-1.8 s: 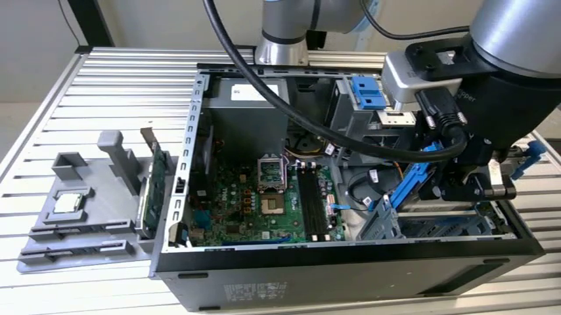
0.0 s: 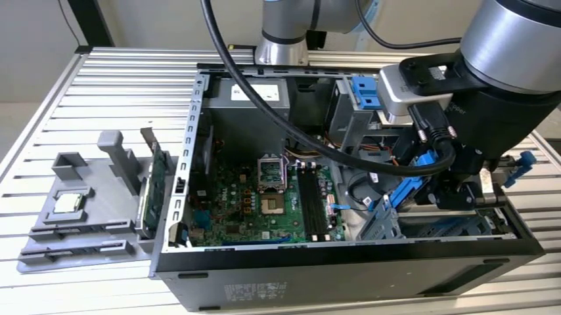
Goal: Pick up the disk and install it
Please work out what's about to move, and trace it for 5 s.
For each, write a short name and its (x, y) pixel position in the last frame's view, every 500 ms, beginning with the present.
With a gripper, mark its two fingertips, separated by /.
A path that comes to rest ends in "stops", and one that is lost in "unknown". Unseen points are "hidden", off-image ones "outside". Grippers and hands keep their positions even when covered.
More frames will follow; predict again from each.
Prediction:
hard disk in blue caddy: (439, 192) (431, 198) (431, 198) (431, 198) (430, 199) (424, 205) (419, 212) (415, 218) stops
gripper: (417, 173)/(433, 208) (413, 157)/(442, 221) (416, 153)/(445, 218) (419, 149)/(449, 214) (420, 148)/(450, 213) (424, 141)/(457, 207) (431, 129)/(467, 196) (433, 126)/(470, 193) stops

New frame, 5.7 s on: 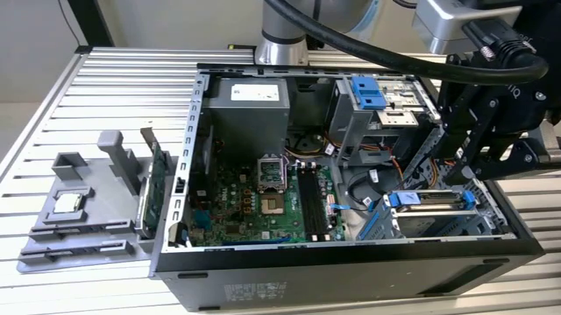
gripper: (437, 130)/(476, 198) (437, 130)/(476, 198) (437, 130)/(476, 198) (439, 129)/(478, 196) (441, 128)/(480, 193) (442, 128)/(481, 190) (447, 127)/(485, 188) (457, 130)/(498, 189) stops

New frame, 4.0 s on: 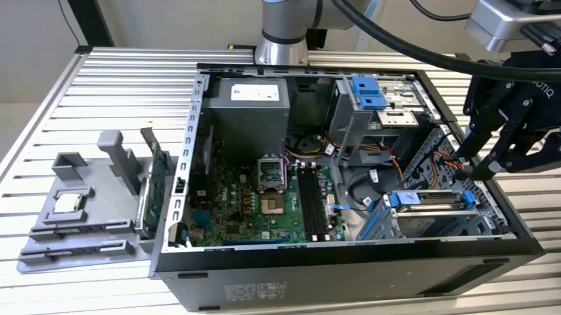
gripper: (461, 131)/(503, 190) (460, 133)/(501, 191) (458, 133)/(500, 192) (465, 135)/(508, 193) (463, 137)/(505, 195) (458, 141)/(500, 198) (452, 141)/(492, 197) (449, 139)/(488, 193) stops

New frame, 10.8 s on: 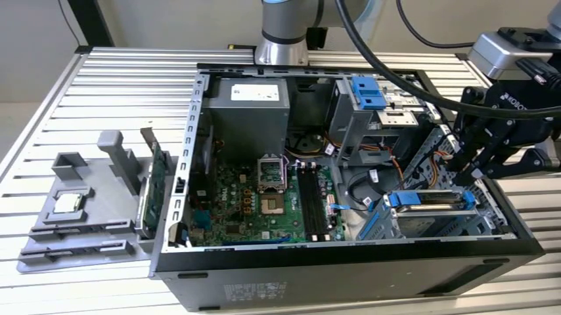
gripper: (448, 145)/(486, 197) (447, 143)/(483, 195) (446, 142)/(482, 195) (457, 173)/(457, 173) (457, 173)/(457, 173) (457, 173)/(457, 173) (457, 172)/(457, 172) (458, 172)/(458, 172) (460, 172)/(460, 172) (461, 176)/(461, 176) (461, 180)/(461, 180)

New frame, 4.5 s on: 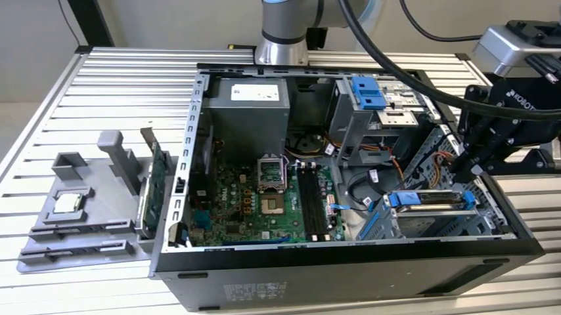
gripper: (461, 176)/(461, 176) (461, 180)/(461, 180) (461, 180)/(461, 180) (457, 182)/(457, 182) (454, 184)/(454, 184) (456, 186)/(456, 186) (454, 188)/(454, 188) (449, 192)/(449, 192) (449, 194)/(449, 194) (447, 191)/(447, 191) (451, 190)/(451, 190)

